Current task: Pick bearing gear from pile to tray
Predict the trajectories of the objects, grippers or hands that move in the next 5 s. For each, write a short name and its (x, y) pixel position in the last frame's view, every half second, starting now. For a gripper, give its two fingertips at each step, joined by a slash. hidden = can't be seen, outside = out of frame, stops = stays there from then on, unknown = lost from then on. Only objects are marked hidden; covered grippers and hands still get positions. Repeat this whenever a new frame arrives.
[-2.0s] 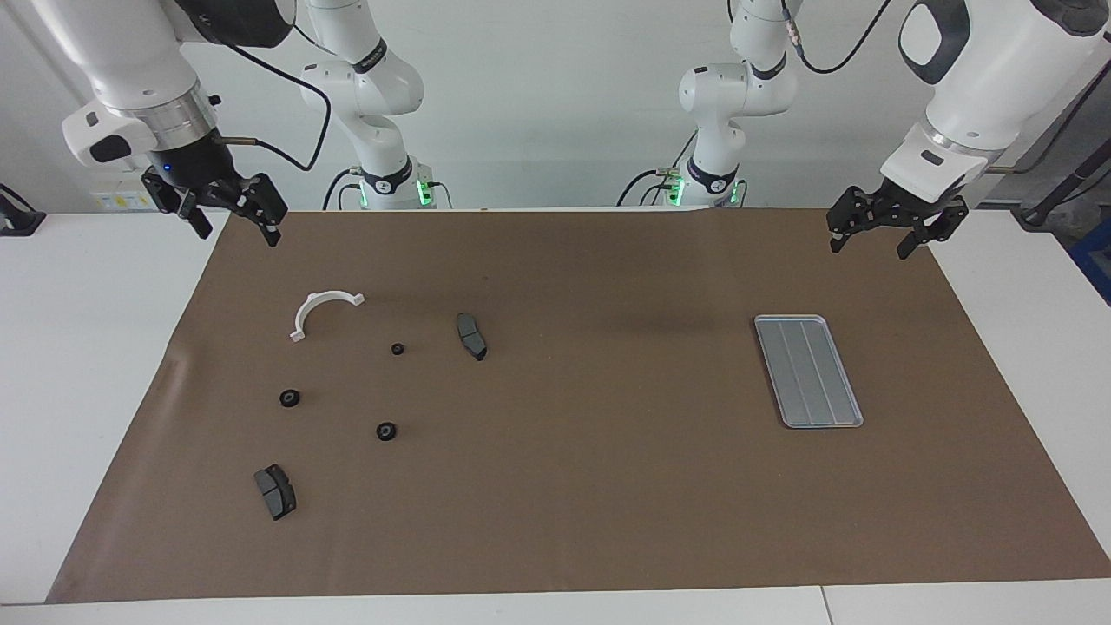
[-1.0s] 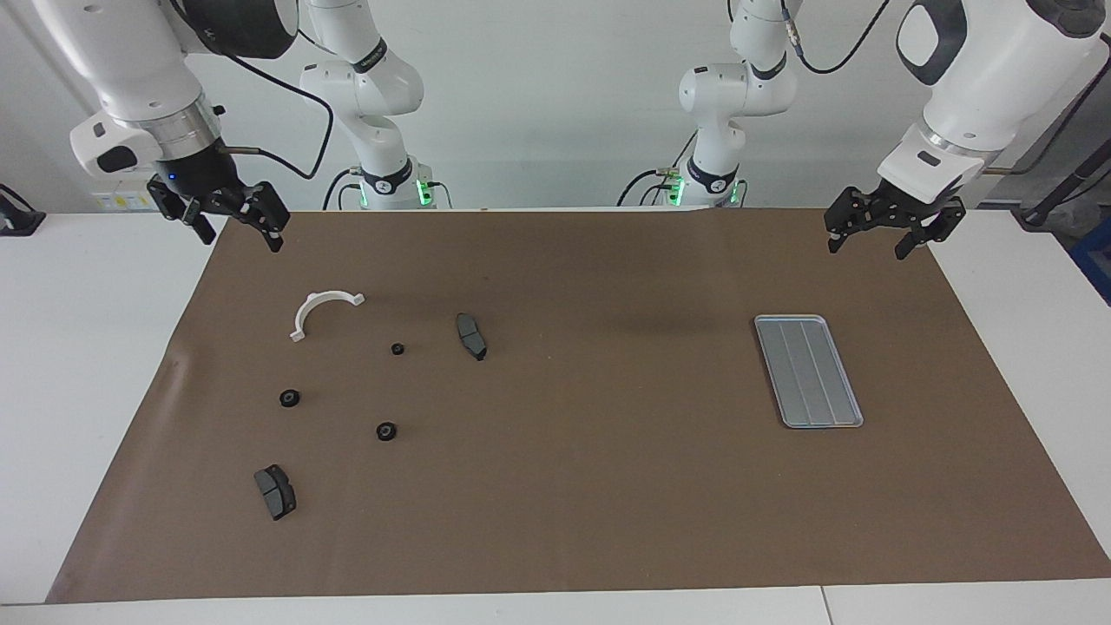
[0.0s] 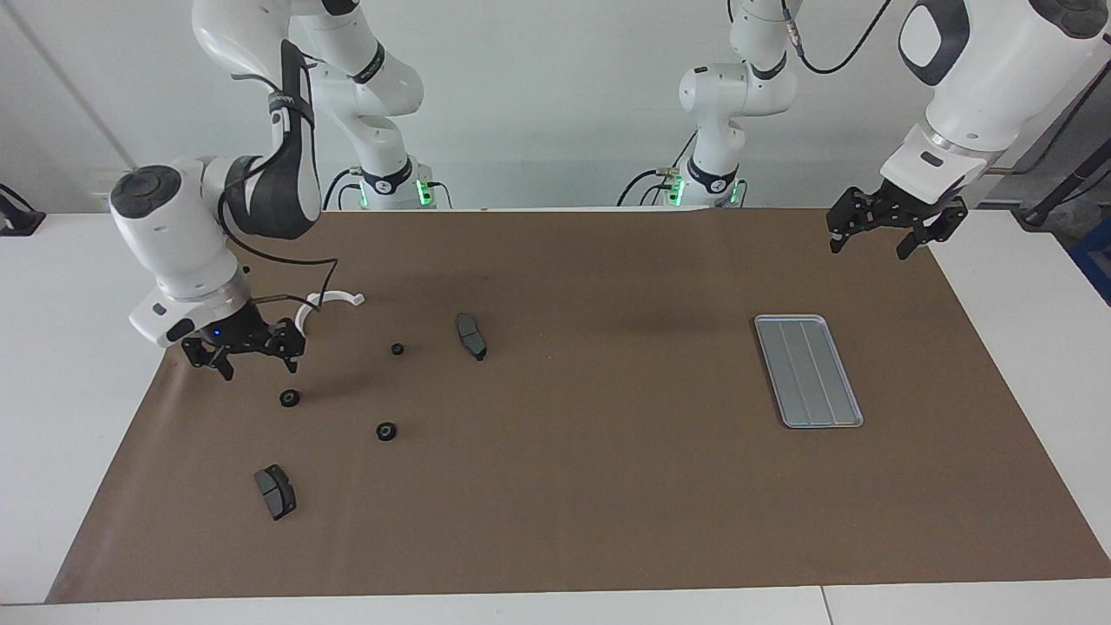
black bearing gear: (290, 398) (290, 398) (290, 398) (290, 398) (290, 398) (288, 397) (316, 378) (430, 358) (546, 351) (599, 363) (597, 371)
robot's right gripper: (232, 375)/(291, 369) (253, 400)/(307, 391) (262, 401)/(311, 393) (267, 404)/(306, 397) (277, 405)/(301, 400) (278, 403)/(298, 400) (307, 382)/(328, 380) (418, 365)/(439, 365) (540, 355)/(560, 356) (595, 368)/(613, 370) (586, 370)/(612, 373)

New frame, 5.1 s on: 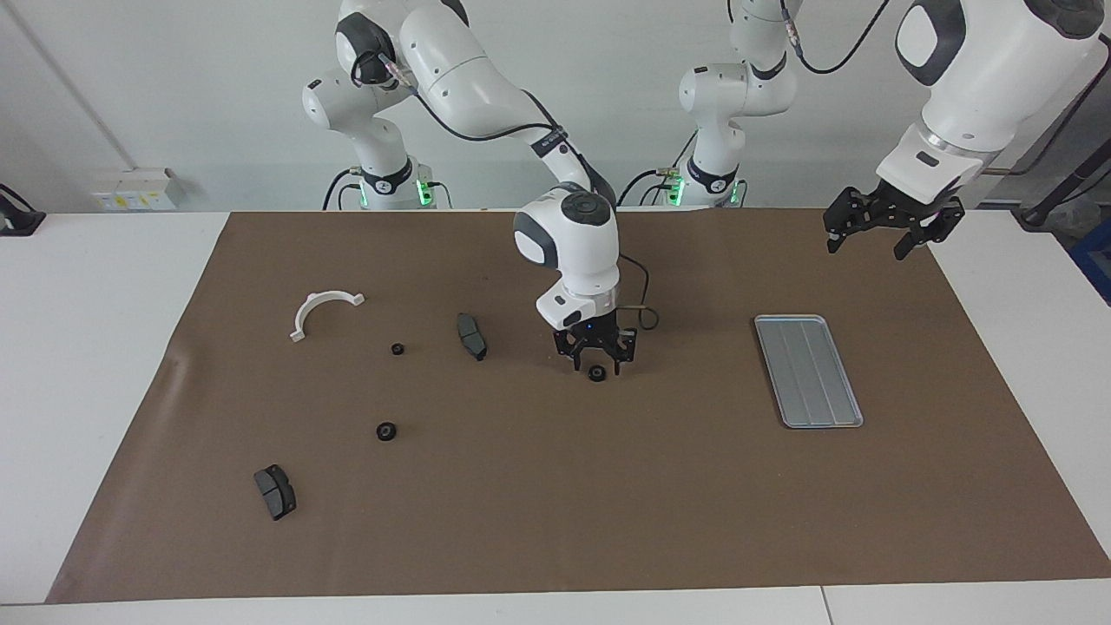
black bearing gear: (385, 431) (385, 431) (385, 431) (385, 431) (385, 431) (385, 430) (385, 429) (389, 410) (397, 401) stops
robot's left gripper: (837, 247)/(899, 252) (817, 253)/(882, 260) (719, 283)/(777, 286) (655, 306)/(706, 307) (616, 328)/(657, 328) (596, 355)/(634, 353) (594, 371)/(628, 369) (582, 368)/(615, 365) (582, 372)/(612, 370) stops
robot's right gripper: (580, 369)/(615, 373) (500, 380)/(552, 388) (361, 433)/(417, 432) (351, 439)/(401, 429) (361, 437)/(401, 428) (373, 436)/(392, 432) (376, 435)/(395, 432) (380, 408)/(400, 407) (389, 402)/(409, 401) stops

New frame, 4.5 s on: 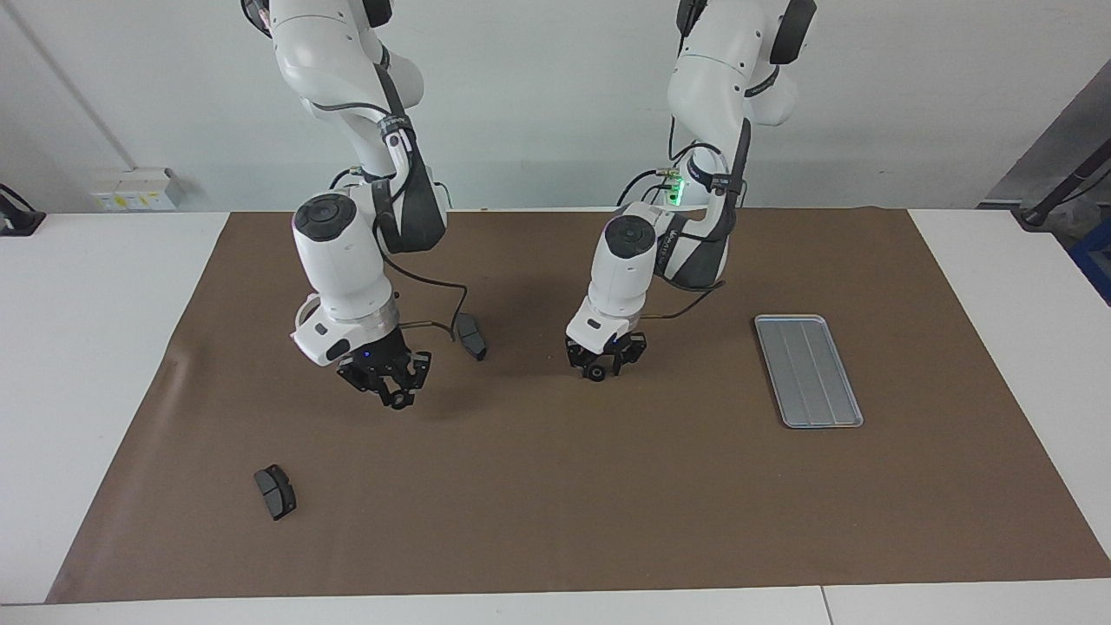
black bearing gear: (595, 373) (595, 373) (595, 373) (619, 379) (673, 392) (737, 395) (812, 385) (812, 375) stops
black bearing gear: (398, 399) (398, 399) (398, 399) (415, 395) (456, 386) (507, 377) (571, 370) stops
robot's left gripper: (584, 376)/(613, 373) (586, 377)/(611, 375) (589, 377)/(606, 375) (592, 377)/(609, 375) (638, 393)/(656, 390) (736, 398)/(755, 397) (806, 387)/(825, 389) (811, 376)/(829, 380) (805, 374)/(830, 379) (796, 376)/(827, 382) (711, 372)/(742, 372)
robot's right gripper: (389, 402)/(409, 401) (389, 402)/(409, 401) (389, 402)/(409, 401) (393, 401)/(413, 400) (416, 395)/(436, 395) (502, 378)/(520, 378) (563, 372)/(580, 373) (556, 373)/(583, 375) (541, 372)/(587, 375) (442, 378)/(494, 378) (356, 377)/(408, 370)

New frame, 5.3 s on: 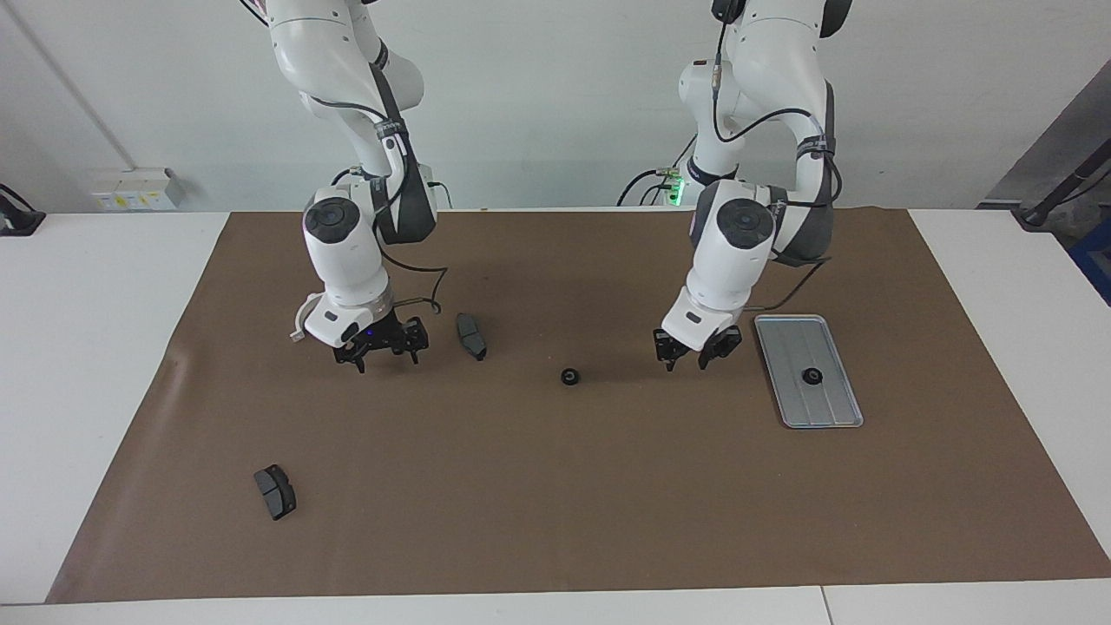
black bearing gear: (569, 377) (569, 377) (569, 377) (569, 377) (569, 377) (569, 377) (569, 377) (570, 377) (587, 381) (606, 386) (711, 389)
small black bearing gear: (398, 349) (398, 349) (398, 349) (398, 349) (398, 349) (398, 349) (399, 349) (394, 349) (416, 346) (439, 344) (511, 355)
robot's left gripper: (669, 368)/(700, 367) (600, 370)/(627, 368) (573, 375)/(597, 373) (560, 374)/(582, 372) (557, 377)/(580, 376) (558, 378)/(579, 377) (558, 378)/(575, 377) (558, 378)/(575, 377) (563, 379)/(580, 377) (597, 388)/(615, 385) (706, 391)/(725, 390)
robot's right gripper: (364, 369)/(414, 361) (374, 355)/(411, 348) (379, 353)/(410, 346) (380, 350)/(410, 344) (384, 349)/(407, 345) (393, 348)/(404, 345) (395, 348)/(406, 346) (388, 346)/(401, 345) (390, 346)/(402, 345) (433, 341)/(445, 341) (508, 355)/(520, 355)

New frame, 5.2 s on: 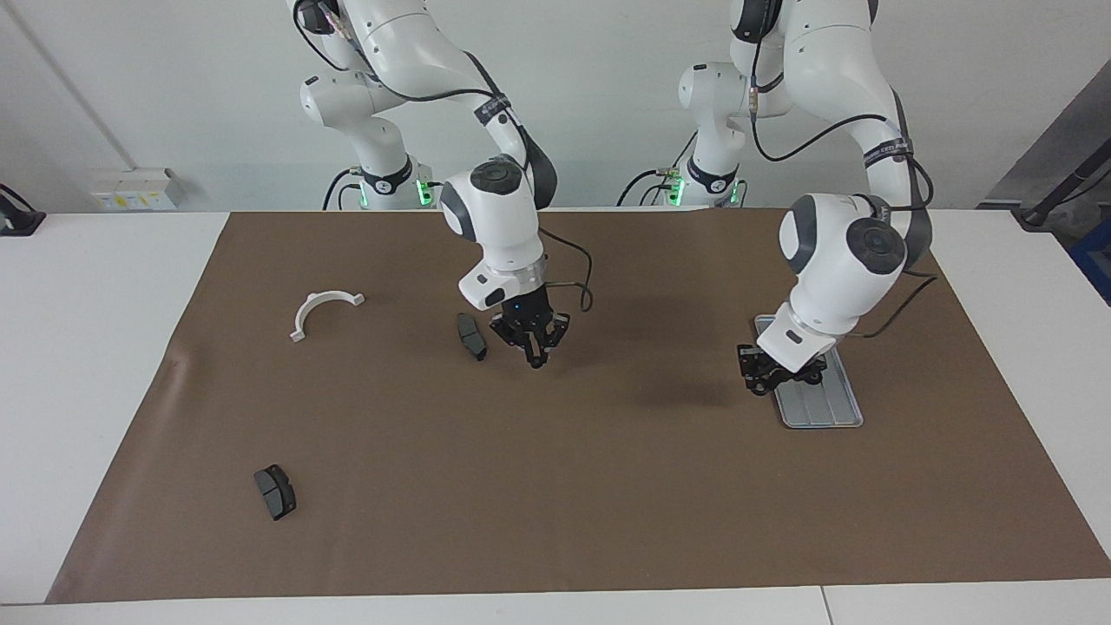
black bearing gear: (759, 385) (811, 366) (799, 351) stops
small black bearing gear: (538, 361) (566, 370) stops
robot's left gripper: (750, 385)/(770, 386) (808, 366)/(827, 371) (796, 349)/(813, 355) (789, 344)/(817, 354) (786, 346)/(834, 359) (707, 351)/(749, 354) (633, 359)/(665, 355) (595, 378)/(619, 375) (574, 377)/(596, 374) (559, 375)/(581, 373) (558, 378)/(578, 375)
robot's right gripper: (531, 360)/(542, 360) (561, 368)/(572, 369) (561, 368)/(577, 369) (546, 365)/(588, 367) (458, 372)/(510, 374) (352, 370)/(410, 374) (268, 300)/(331, 307) (220, 229)/(283, 235) (228, 227)/(291, 233) stops

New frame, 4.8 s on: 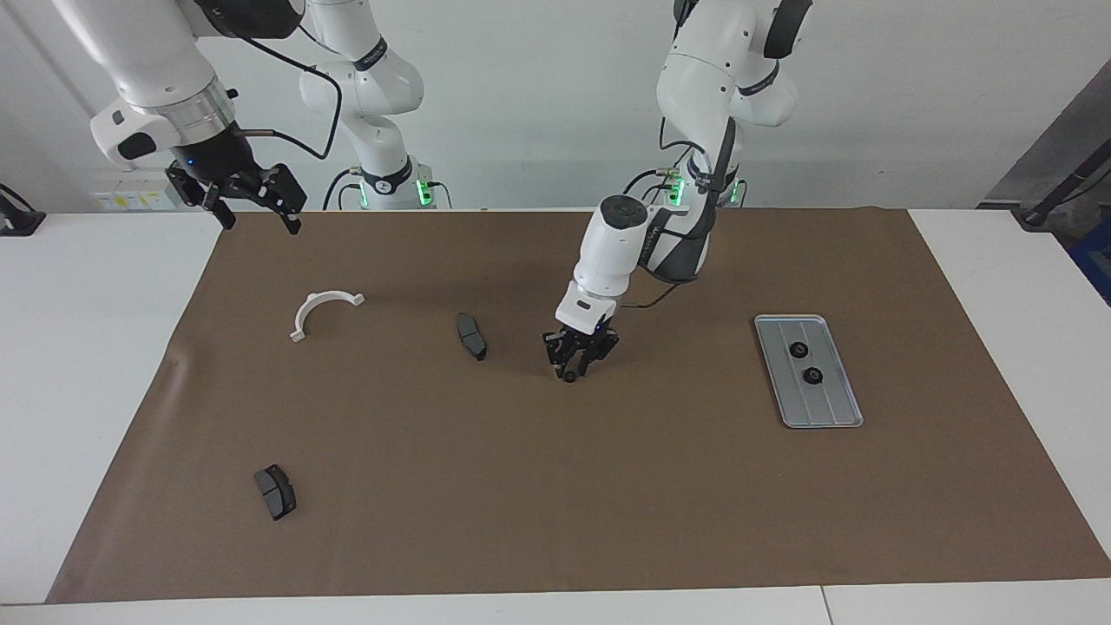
small black bearing gear: (569, 377) (569, 377) (569, 377) (570, 377) (585, 380) (664, 392) (750, 384) (788, 371) stops
robot's left gripper: (558, 377)/(579, 374) (558, 380)/(578, 377) (561, 380)/(575, 378) (562, 380)/(573, 379) (573, 383)/(585, 380) (662, 395)/(674, 393) (753, 385)/(766, 386) (788, 374)/(800, 376) (791, 370)/(803, 373) (788, 368)/(810, 373) (791, 369)/(814, 374)

